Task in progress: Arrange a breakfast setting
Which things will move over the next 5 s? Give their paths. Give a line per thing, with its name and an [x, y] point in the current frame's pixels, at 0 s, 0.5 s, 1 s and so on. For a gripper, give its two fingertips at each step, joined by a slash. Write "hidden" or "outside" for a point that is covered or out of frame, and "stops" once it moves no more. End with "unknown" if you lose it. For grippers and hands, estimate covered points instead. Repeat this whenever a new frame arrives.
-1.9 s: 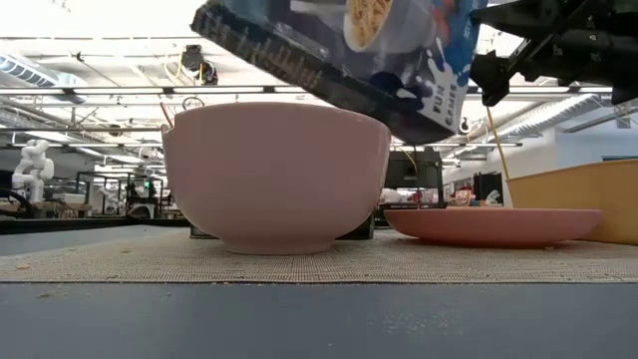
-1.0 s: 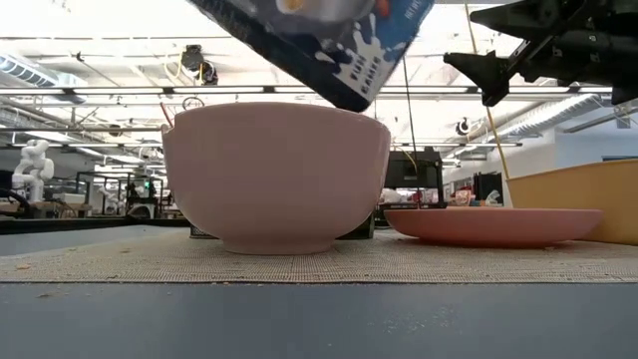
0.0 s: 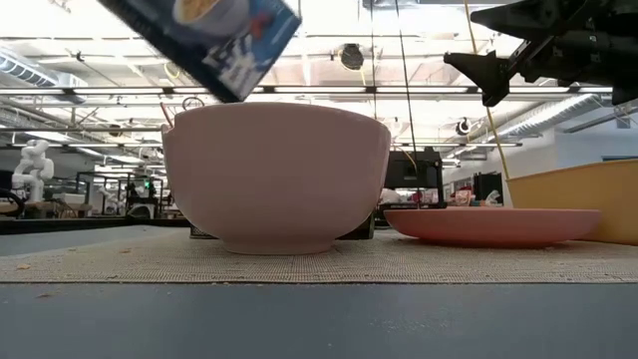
blue Frosted Flakes cereal box: [185, 6] [140, 36] [99, 73] [112, 103] [122, 123] [125, 131] [133, 135] stops
robot's left gripper: outside outside [130, 34]/[130, 34] [143, 66]/[143, 66] [149, 93]/[149, 93] [149, 105]/[151, 105] [145, 106]/[155, 105] [141, 106]/[159, 104] [140, 105]/[158, 102] [133, 91]/[151, 88] [136, 76]/[154, 70]

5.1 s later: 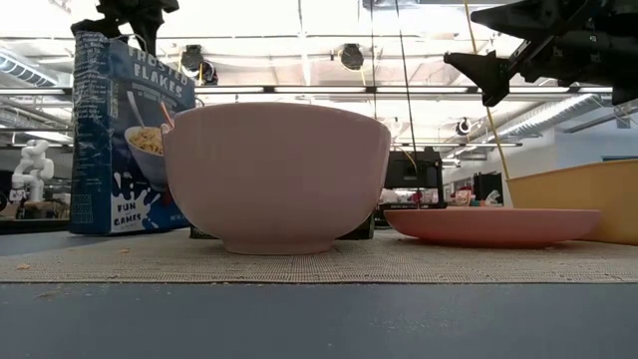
robot's left gripper: [136, 73]/[154, 66] [164, 47]/[179, 37] [198, 25]/[209, 10] [228, 34]/[238, 20] [288, 35]/[296, 24] [319, 89]/[327, 85] [307, 122]/[312, 121] stops

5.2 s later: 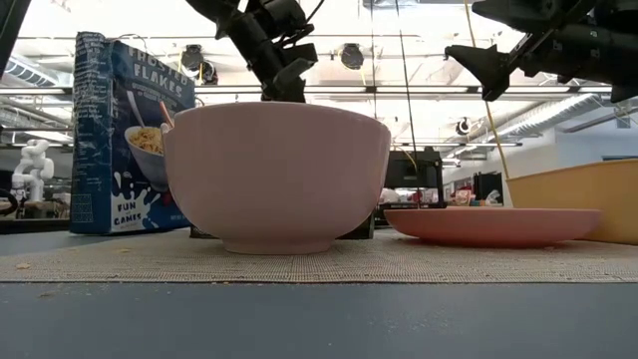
seeded brown bagel: hidden hidden hidden hidden [306, 115] [309, 104] [311, 97] stops
robot's left gripper: [308, 126]/[311, 125] [310, 125]/[313, 124] [310, 125]/[312, 124] [311, 124]/[312, 124] [309, 103]/[310, 102] [310, 75]/[311, 74] [313, 71]/[315, 70] stops
robot's right gripper: [469, 10]/[446, 50] [469, 10]/[446, 50] [469, 10]/[446, 50] [469, 10]/[446, 50] [469, 10]/[446, 50] [469, 10]/[446, 50] [452, 31]/[443, 63] [402, 28]/[403, 47] [349, 53]/[355, 60] [328, 76]/[334, 78] [328, 89]/[333, 87]

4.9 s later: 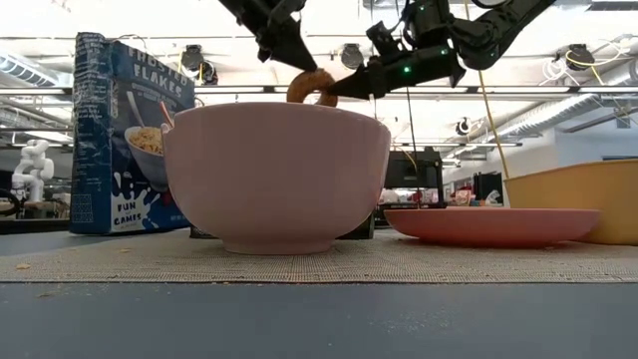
seeded brown bagel: [312, 95] [316, 90] [317, 89] [325, 84] [338, 77] [352, 70] [411, 66] [459, 84] [463, 143] [463, 177] [465, 188]
robot's left gripper: [315, 70]/[316, 69] [319, 65]/[320, 63] [319, 65]/[320, 63] [319, 64]/[320, 62] [318, 65]/[322, 60] stops
robot's right gripper: [328, 89]/[333, 87] [328, 87]/[330, 86] [327, 85]/[327, 84] [327, 85]/[327, 85] [328, 82]/[328, 82] [358, 58]/[358, 58] [416, 50]/[413, 53] [460, 64]/[454, 69] [455, 125]/[449, 127] [464, 164]/[458, 165] [462, 169]/[452, 170]

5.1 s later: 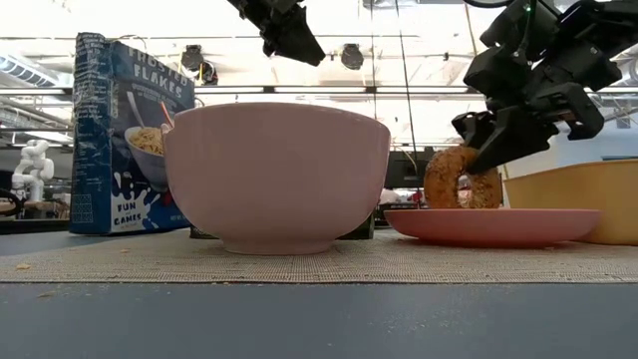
robot's right gripper: [463, 169]/[451, 170] [468, 167]/[450, 171] [479, 156]/[456, 164] [473, 110]/[454, 124] [472, 78]/[460, 98] [524, 73]/[513, 92] [581, 73]/[562, 97] [588, 67]/[562, 99] [599, 63]/[557, 102] outside/[589, 120] outside/[589, 146]

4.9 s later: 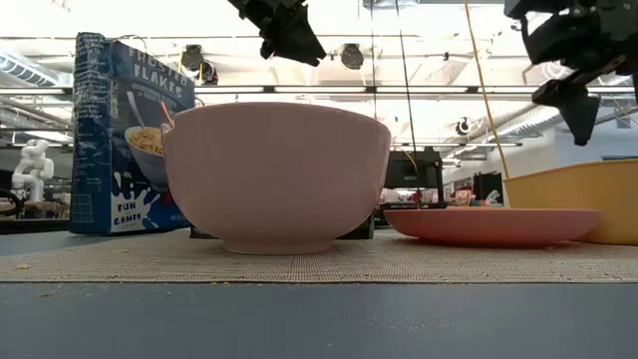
robot's right gripper: outside/[588, 142] [636, 138]/[579, 153] [636, 153]/[580, 164] [636, 164]/[581, 172] outside/[584, 182] outside/[620, 159] outside [625, 186]/outside [616, 193]/outside [608, 205]/outside [604, 207]/outside

